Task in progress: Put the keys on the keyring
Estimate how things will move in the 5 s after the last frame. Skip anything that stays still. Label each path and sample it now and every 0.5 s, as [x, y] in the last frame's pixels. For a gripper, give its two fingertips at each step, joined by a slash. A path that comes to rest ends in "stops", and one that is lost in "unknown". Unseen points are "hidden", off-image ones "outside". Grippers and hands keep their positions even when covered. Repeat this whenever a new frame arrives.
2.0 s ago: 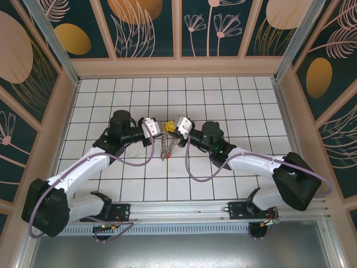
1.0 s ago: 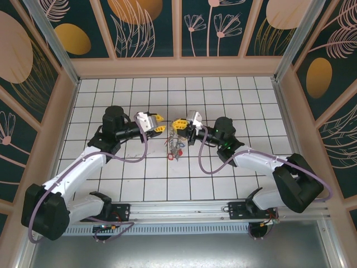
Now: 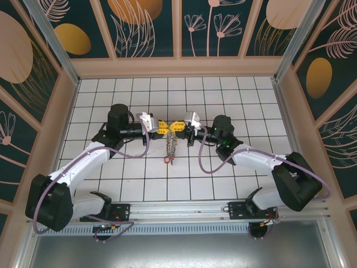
robot's left gripper: [168, 128]/[169, 131] [165, 129]/[165, 129] [163, 132]/[164, 132] [164, 131]/[164, 131] [165, 133]/[165, 133] [165, 133]/[165, 133] [165, 133]/[165, 134] [165, 129]/[166, 132] [167, 127]/[168, 132] [167, 129]/[167, 135] [166, 134]/[167, 140]
robot's right gripper: [170, 127]/[170, 127] [170, 132]/[171, 127] [170, 132]/[171, 125] [171, 136]/[171, 130] [169, 136]/[169, 131] [168, 133]/[168, 132] [168, 135]/[169, 134] stops

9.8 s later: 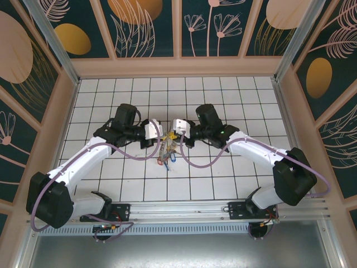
metal keyring with tagged keys: [167, 144] [172, 144] [172, 143] [171, 143] [169, 143] [168, 144] [168, 144] [167, 143] [168, 143] [171, 142] [174, 144]
robot's left gripper: [166, 136]/[166, 136] [168, 131]/[169, 133] [171, 128]/[171, 132] [171, 130]/[171, 130] [166, 132]/[166, 132] [166, 132]/[166, 133] [168, 134]/[168, 135] [167, 131]/[168, 133] [169, 129]/[169, 131] [169, 130]/[169, 133] [168, 132]/[168, 139]
robot's right gripper: [170, 136]/[170, 136] [175, 133]/[175, 133] [175, 131]/[175, 131] [173, 130]/[173, 130] [174, 137]/[175, 132] [171, 136]/[172, 131] [170, 137]/[170, 133] [171, 133]/[171, 133] [174, 131]/[174, 131] [173, 128]/[173, 128] [173, 132]/[173, 132]

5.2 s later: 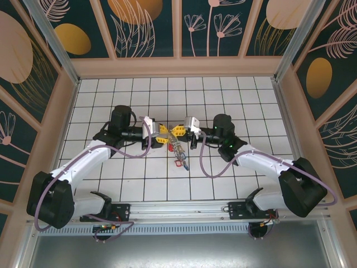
metal keyring with tagged keys: [175, 145] [172, 140] [171, 144] [170, 143] [169, 143] [165, 143] [161, 136] [161, 115] [161, 99] [161, 100] [169, 102]
robot's left gripper: [168, 132]/[168, 140] [168, 132]/[168, 140] [170, 132]/[171, 139] [168, 133]/[168, 133] [165, 133]/[165, 133] [161, 130]/[161, 131] [158, 122]/[158, 122] [155, 92]/[155, 92] [156, 76]/[156, 76] [158, 79]/[158, 80] [169, 85]/[169, 86]
robot's right gripper: [172, 131]/[172, 131] [171, 129]/[171, 129] [170, 130]/[170, 130] [171, 131]/[171, 131] [171, 132]/[171, 132] [167, 133]/[167, 133] [163, 133]/[164, 128] [176, 130]/[183, 116] [187, 129]/[201, 111] [187, 126]/[202, 110] [169, 128]/[179, 110]

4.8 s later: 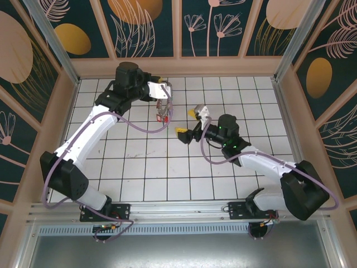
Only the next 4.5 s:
metal keyring with tagged keys: [164, 101] [177, 102] [175, 106] [180, 114] [175, 127] [173, 133] [172, 138] stops
robot's left gripper: [161, 81]/[161, 82] [174, 86]/[174, 86] [174, 89]/[174, 90] [171, 102]/[171, 102] [165, 130]/[166, 130] [159, 150]/[161, 153] [154, 129]/[160, 135] [112, 104]/[132, 110] [102, 122]/[122, 121] [97, 124]/[117, 122]
robot's right gripper: [176, 128]/[188, 113] [163, 123]/[173, 106] [167, 123]/[170, 117] [186, 129]/[188, 125] [193, 138]/[194, 132] [204, 124]/[210, 116] [225, 104]/[248, 95] [242, 100]/[266, 101] [236, 131]/[255, 131] [239, 123]/[258, 125]

